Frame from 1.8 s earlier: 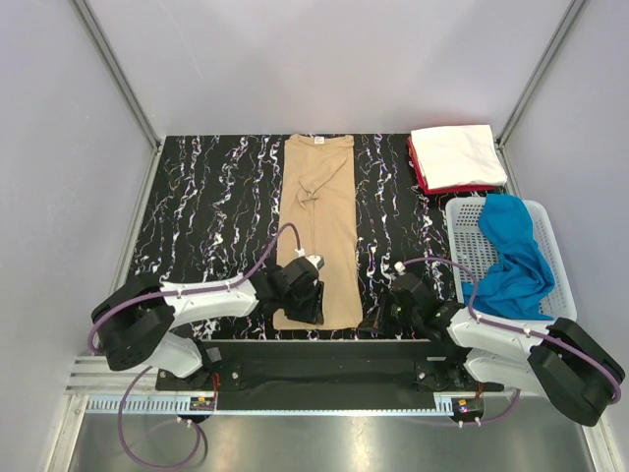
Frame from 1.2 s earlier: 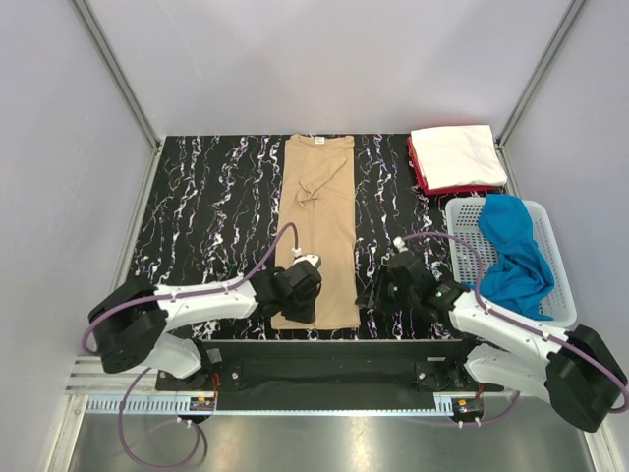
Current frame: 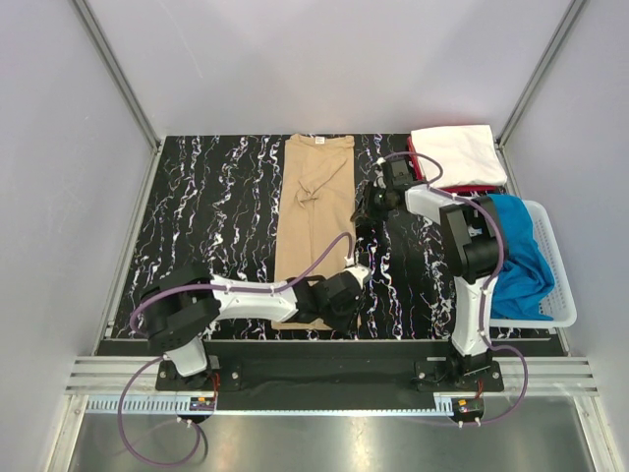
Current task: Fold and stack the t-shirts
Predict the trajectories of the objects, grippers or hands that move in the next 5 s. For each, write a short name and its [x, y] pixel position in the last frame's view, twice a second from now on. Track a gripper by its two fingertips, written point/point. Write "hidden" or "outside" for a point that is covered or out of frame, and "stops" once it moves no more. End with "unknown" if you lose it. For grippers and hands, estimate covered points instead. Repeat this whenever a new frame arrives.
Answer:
tan t-shirt: [317, 233] [318, 232] [318, 231] [318, 231] [318, 231] [318, 231] [318, 231] [318, 231] [318, 231] [318, 226] [317, 213]
robot's left gripper: [349, 324]/[356, 327] [351, 327]/[357, 330] [338, 310]/[348, 315] [277, 303]/[289, 303] [270, 317]/[283, 316] [281, 322]/[282, 322] [280, 322]/[280, 322] [274, 323]/[283, 322] [278, 322]/[282, 321] [286, 310]/[286, 310] [287, 258]/[287, 258]
robot's right gripper: [351, 219]/[357, 221] [350, 213]/[351, 213] [356, 227]/[367, 232] [360, 299]/[373, 303] [365, 320]/[366, 320] [364, 322]/[364, 322] [362, 319]/[371, 324] [361, 314]/[372, 319] [362, 316]/[365, 317] [360, 311]/[360, 311] [345, 254]/[345, 254]

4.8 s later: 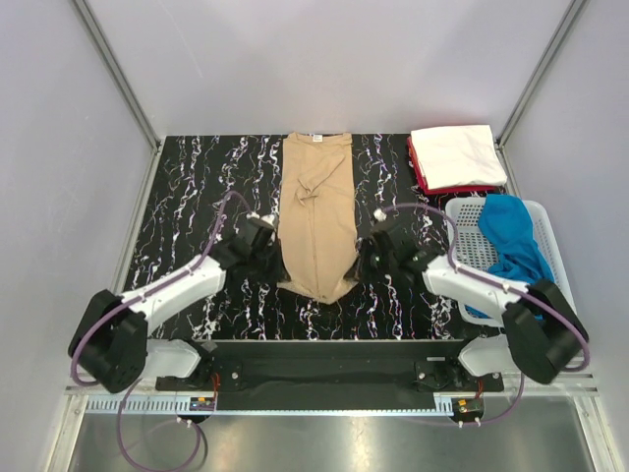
tan t-shirt: [317, 216] [317, 204] [317, 194] [317, 190] stops
robot's left gripper: [289, 278]/[289, 278] [288, 223]/[288, 223] [286, 193]/[286, 193] [285, 186]/[286, 186] [274, 186]/[283, 183] [281, 193]/[289, 191] [277, 195]/[284, 193] [274, 195]/[283, 193] [300, 220]/[309, 218] [280, 236]/[289, 234] [300, 230]/[310, 229]
robot's right gripper: [347, 277]/[347, 277] [348, 223]/[348, 223] [346, 191]/[346, 191] [347, 183]/[348, 183] [347, 170]/[357, 173] [350, 185]/[358, 187] [351, 182]/[355, 183] [354, 175]/[360, 176] [360, 200]/[370, 205] [349, 224]/[357, 227] [341, 212]/[351, 216]

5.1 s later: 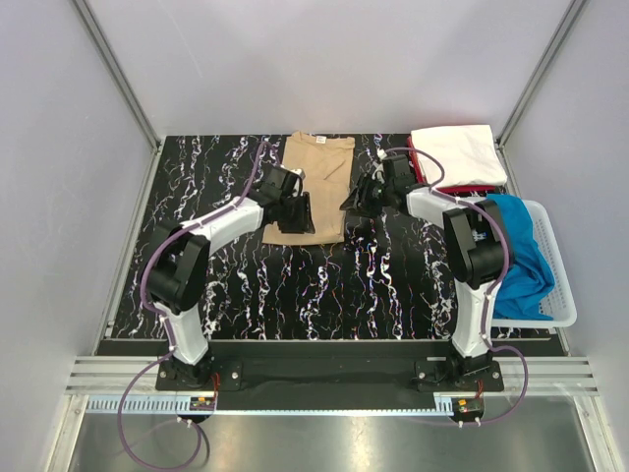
tan t-shirt: [313, 191] [313, 190] [313, 189] [313, 189] [313, 189] [313, 189] [313, 189] [313, 192] [315, 198] [317, 204] [317, 204]
robot's left gripper: [304, 231]/[313, 230] [305, 240]/[314, 240] [306, 240]/[315, 239] [307, 238]/[316, 237] [314, 213]/[324, 212] [341, 199]/[343, 198] [349, 198]/[351, 197] [347, 199]/[349, 198] [347, 199]/[349, 198] [344, 188]/[349, 186] [308, 213]/[315, 211]
robot's right gripper: [341, 208]/[350, 213] [341, 196]/[349, 201] [345, 188]/[345, 188] [341, 186]/[344, 187] [347, 194]/[356, 197] [343, 216]/[350, 218] [333, 224]/[340, 226] [337, 246]/[344, 247] [344, 250]/[344, 250] [354, 254]/[362, 257] [349, 241]/[349, 241]

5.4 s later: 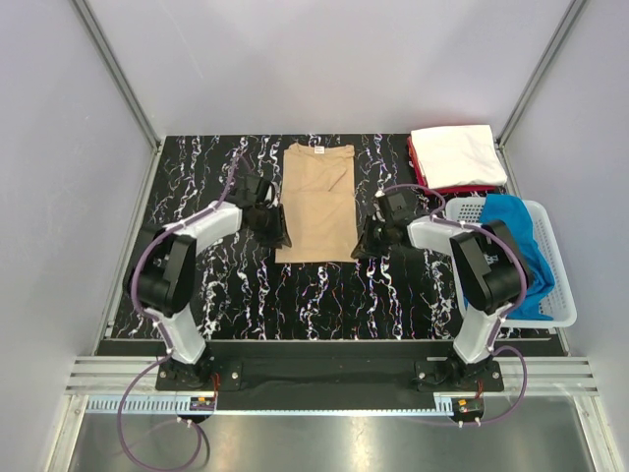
tan t-shirt: [317, 205] [317, 205] [317, 205] [317, 205] [317, 205] [318, 205] [321, 208] [329, 223] [334, 223] [334, 209] [333, 197]
robot's left gripper: [282, 246]/[291, 245] [265, 270]/[276, 266] [272, 267]/[280, 263] [277, 264]/[283, 261] [276, 263]/[283, 260] [274, 262]/[282, 259] [282, 260]/[282, 260] [285, 271]/[285, 271] [291, 252]/[291, 252] [294, 185]/[294, 185] [297, 161]/[297, 161]
robot's right gripper: [353, 255]/[354, 256] [357, 255]/[367, 261] [354, 255]/[362, 260] [357, 257]/[357, 257] [357, 257]/[357, 257] [357, 257]/[357, 257] [360, 260]/[360, 260] [375, 269]/[375, 269] [381, 264]/[381, 264] [378, 191]/[378, 191] [369, 166]/[369, 166]

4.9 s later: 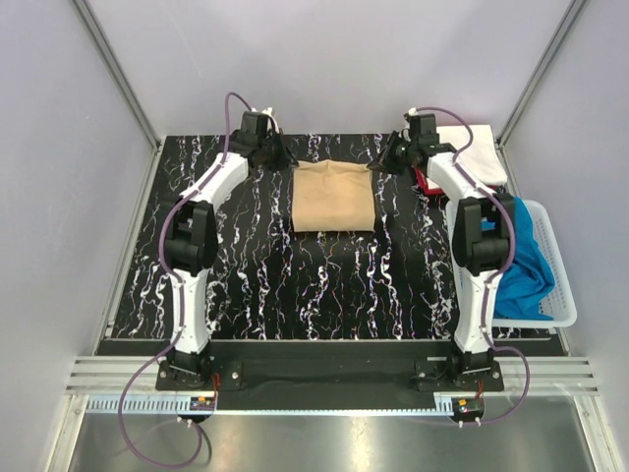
robot's left gripper: [296, 163]/[296, 163] [292, 158]/[298, 155] [293, 177]/[298, 176] [304, 216]/[308, 215] [302, 216]/[306, 214] [314, 157]/[319, 156] [300, 164]/[304, 162] [298, 161]/[303, 158] [317, 195]/[322, 194] [303, 207]/[308, 206] [298, 192]/[304, 190]
robot's right gripper: [369, 166]/[369, 166] [369, 155]/[376, 160] [376, 173]/[378, 174] [366, 193]/[366, 194] [369, 190]/[369, 190] [367, 169]/[368, 170] [368, 173]/[368, 173] [373, 174]/[375, 176] [366, 189]/[370, 192] [366, 214]/[374, 220] [360, 172]/[375, 181]

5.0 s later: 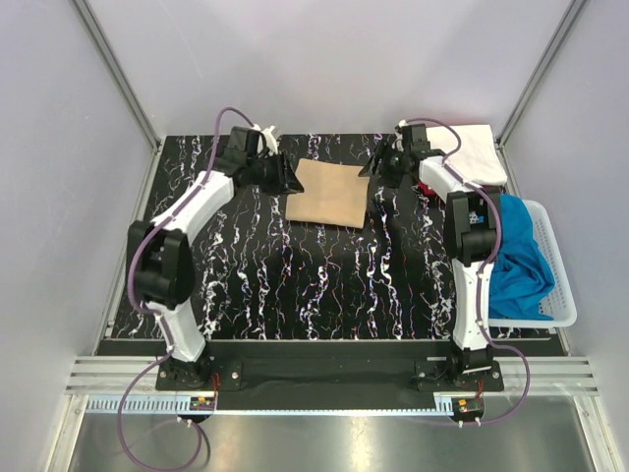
tan t-shirt: [329, 194] [329, 194] [330, 193] [330, 193] [355, 185] [383, 173] [419, 163] [424, 165] [431, 158] [433, 154] [434, 152]
robot's left gripper: [296, 191]/[303, 189] [288, 221]/[294, 220] stops
robot's right gripper: [360, 174]/[375, 183] [358, 183]/[369, 190] [357, 186]/[363, 189] [361, 185]/[361, 185] [378, 165]/[378, 165] [399, 140]/[399, 140] [431, 132]/[431, 132] [441, 136]/[441, 136] [443, 125]/[443, 125] [442, 120]/[442, 120] [443, 119]/[443, 119]

